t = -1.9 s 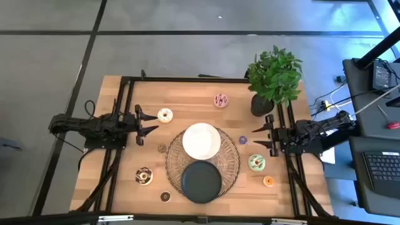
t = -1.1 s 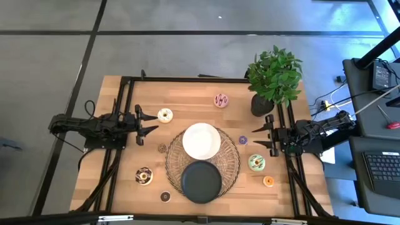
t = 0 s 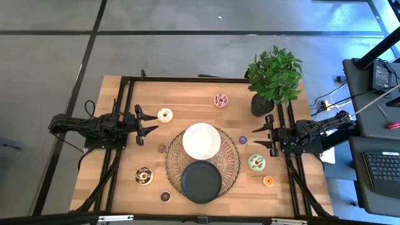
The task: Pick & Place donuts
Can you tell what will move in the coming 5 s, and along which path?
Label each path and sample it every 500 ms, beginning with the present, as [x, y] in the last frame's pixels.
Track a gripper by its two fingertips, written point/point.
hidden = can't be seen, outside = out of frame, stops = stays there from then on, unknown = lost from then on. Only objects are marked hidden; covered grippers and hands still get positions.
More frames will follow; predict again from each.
robot's right gripper: [253, 141]/[252, 132] [253, 141]/[252, 132] [253, 142]/[252, 133] [255, 133]/[254, 125] [255, 132]/[255, 124] [256, 131]/[255, 122] [248, 136]/[249, 128] [255, 146]/[258, 140] [260, 158]/[262, 151] [257, 161]/[259, 154] [258, 159]/[259, 158]

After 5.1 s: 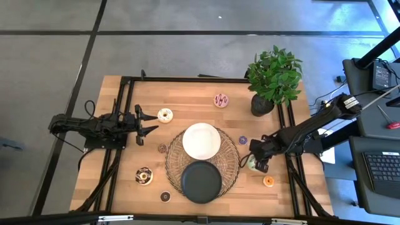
green iced donut: [256, 162] [226, 168] [215, 170] [204, 172] stops
robot's right gripper: [256, 160]/[256, 158] [225, 164]/[225, 162] [205, 165]/[205, 163] [205, 168]/[205, 166] [202, 168]/[202, 166] [202, 169]/[202, 165] [202, 168]/[202, 162] [203, 171]/[203, 163] [214, 160]/[214, 152] [237, 144]/[240, 136] [245, 137]/[249, 131]

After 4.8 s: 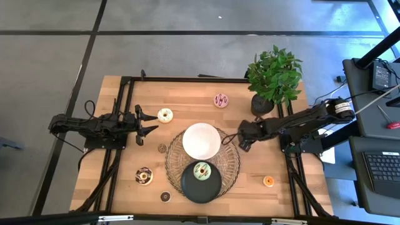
small purple donut: hidden hidden hidden hidden hidden hidden hidden hidden hidden [231, 144] [211, 137]
robot's right gripper: [243, 137]/[248, 131] [243, 140]/[247, 135] [241, 145]/[245, 139] [242, 145]/[244, 143] [243, 144]/[243, 143] [241, 143]/[241, 143] [241, 147]/[242, 145] [241, 147]/[244, 141] [241, 147]/[243, 144] [237, 145]/[237, 145] [210, 131]/[210, 130]

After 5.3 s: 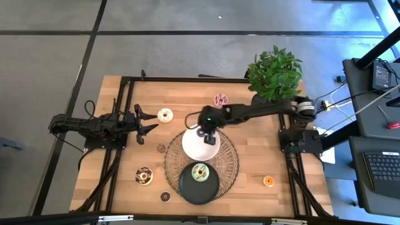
robot's right gripper: [201, 131]/[202, 130] [201, 133]/[201, 132] [202, 134]/[202, 131] [207, 135]/[207, 130] [222, 138]/[222, 132] [224, 129]/[224, 123] [219, 122]/[220, 116] [239, 156]/[240, 151] [264, 177]/[267, 173] [271, 180]/[275, 176] [269, 183]/[272, 180]

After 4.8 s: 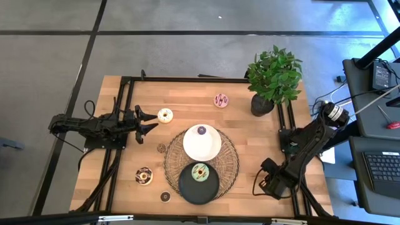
small orange donut: [268, 181] [268, 181] hidden [219, 143] [208, 142] [203, 141] stops
robot's right gripper: [270, 180]/[274, 177] [272, 179]/[272, 179] [257, 168]/[258, 167] [222, 146]/[222, 146] [207, 140]/[207, 139] [205, 139]/[205, 138] [204, 137]/[204, 137] stops

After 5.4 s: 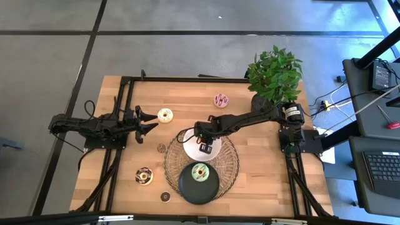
small orange donut: [202, 141] [202, 141] [197, 140] [194, 139] stops
robot's left gripper: [158, 117]/[158, 123] [158, 117]/[158, 123] [158, 117]/[158, 123] [158, 117]/[158, 123] [158, 117]/[158, 123] [158, 117]/[158, 122] [159, 120]/[158, 128] [157, 121]/[154, 128] [162, 117]/[162, 127] [163, 135]/[165, 143] [160, 142]/[162, 149]
robot's right gripper: [203, 139]/[204, 135] [203, 140]/[205, 134] [203, 139]/[205, 132] [202, 139]/[204, 132] [224, 155]/[224, 147] [238, 151]/[238, 143] [240, 146]/[240, 138] stops

